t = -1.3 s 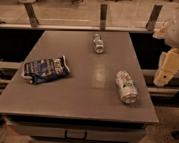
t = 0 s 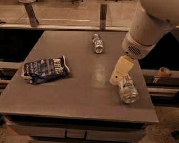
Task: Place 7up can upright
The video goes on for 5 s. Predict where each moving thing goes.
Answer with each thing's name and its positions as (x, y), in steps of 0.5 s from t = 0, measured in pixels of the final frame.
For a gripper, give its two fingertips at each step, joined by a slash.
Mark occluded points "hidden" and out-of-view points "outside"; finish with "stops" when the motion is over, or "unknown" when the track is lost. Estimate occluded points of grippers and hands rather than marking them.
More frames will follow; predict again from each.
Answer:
silver and green 7up can: (127, 87) (127, 87) (127, 87) (128, 87) (130, 85) (126, 82) (111, 67) (108, 61) (107, 58) (106, 50) (107, 47)
robot gripper with yellow fingers: (113, 83)/(129, 54) (110, 85)/(132, 63) (111, 87)/(136, 71) (113, 88)/(138, 76) (118, 86)/(135, 78) (114, 82)/(129, 73) (100, 66)/(114, 58) (96, 60)/(110, 52) (95, 57)/(109, 49) (94, 49)/(106, 40) (96, 46)/(105, 36)

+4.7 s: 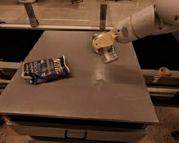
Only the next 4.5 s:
silver and green 7up can: (105, 47) (108, 47) (107, 50) (105, 53) (103, 52) (103, 56) (103, 60) (103, 63) (106, 66) (106, 66)
robot gripper with yellow fingers: (94, 46)/(105, 37) (96, 46)/(106, 36) (96, 48)/(104, 38) (95, 51)/(101, 41) (95, 51)/(100, 40) (95, 56)/(99, 44) (95, 61)/(99, 47) (96, 67)/(99, 49) (100, 76)/(101, 47) (108, 80)/(111, 44)

